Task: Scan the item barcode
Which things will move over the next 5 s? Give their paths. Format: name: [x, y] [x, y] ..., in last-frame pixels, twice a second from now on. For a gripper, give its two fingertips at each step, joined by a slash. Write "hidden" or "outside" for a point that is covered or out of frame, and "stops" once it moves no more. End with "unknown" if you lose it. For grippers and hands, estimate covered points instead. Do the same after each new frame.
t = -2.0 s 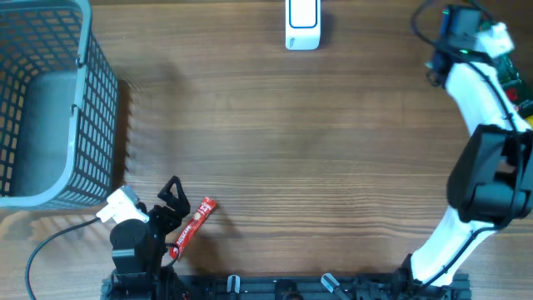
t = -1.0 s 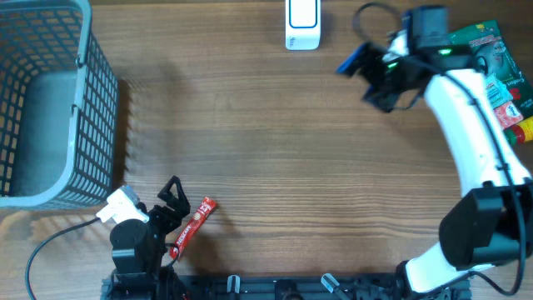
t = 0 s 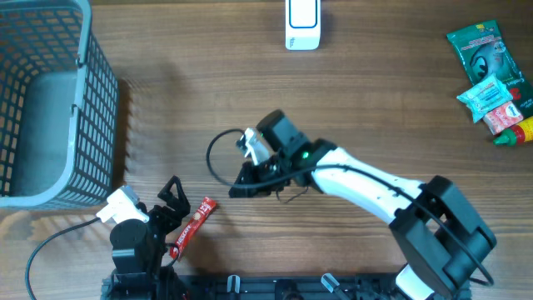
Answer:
red coffee stick sachet: [192, 227] [192, 227] [192, 227] [192, 227] [192, 227] [200, 225] [202, 224] stops
robot's right gripper: [230, 195]/[230, 195] [206, 216]/[206, 216] [201, 213]/[201, 213] [203, 207]/[203, 207] [205, 205]/[205, 205] [211, 199]/[211, 199] [253, 152]/[253, 152] [217, 185]/[217, 185] [200, 209]/[201, 209] [203, 215]/[203, 215] [209, 216]/[210, 216]

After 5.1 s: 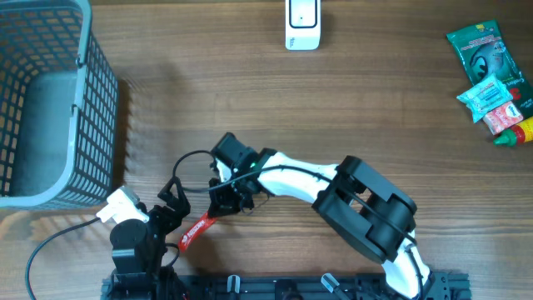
red coffee stick sachet: [204, 223] [226, 194] [249, 164] [260, 150] [260, 150] [259, 149] [258, 149] [257, 149] [256, 149] [263, 151] [268, 144]
robot's right gripper: [211, 213]/[211, 213] [247, 157]/[247, 157] [258, 129]/[277, 132] [243, 161]/[274, 139] [248, 167]/[262, 141] [254, 152]/[257, 144] [246, 168]/[246, 168] [252, 150]/[252, 150] [252, 147]/[253, 148] [258, 147]/[258, 148] [262, 141]/[263, 141]

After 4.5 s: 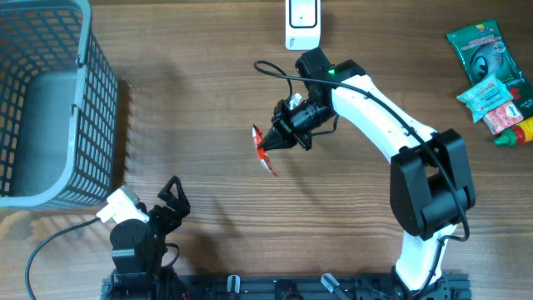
red coffee stick sachet: [263, 151] [268, 143] [267, 74] hidden hidden hidden [402, 43] [451, 65] stops
robot's right gripper: [260, 148]/[260, 148] [261, 138]/[262, 138] [259, 71]/[259, 71] outside outside outside [410, 32]/[410, 32] [430, 42]/[468, 50] outside [523, 10]/outside [467, 104]/[531, 120]

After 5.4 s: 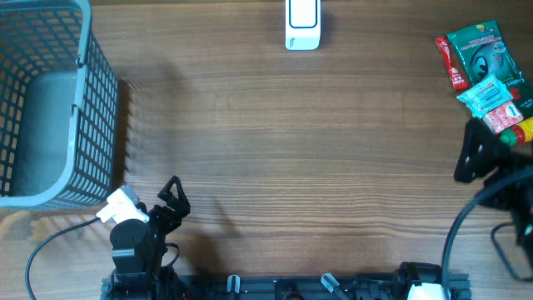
robot's left gripper: [147, 201]/[175, 180] [147, 201]/[175, 180] [147, 201]/[175, 180] [147, 201]/[175, 180] [147, 201]/[175, 180] [146, 202]/[175, 181] [138, 164]/[169, 152] [147, 160]/[188, 158] stops
robot's right gripper: [471, 120]/outside [433, 138]/[485, 149] [414, 147]/[460, 152] [402, 148]/[444, 154] [402, 148]/[444, 154] [402, 148]/[444, 154] [402, 148]/[444, 154] [402, 148]/[444, 154] [402, 148]/[445, 154] [402, 148]/[448, 154] [400, 150]/[450, 152]

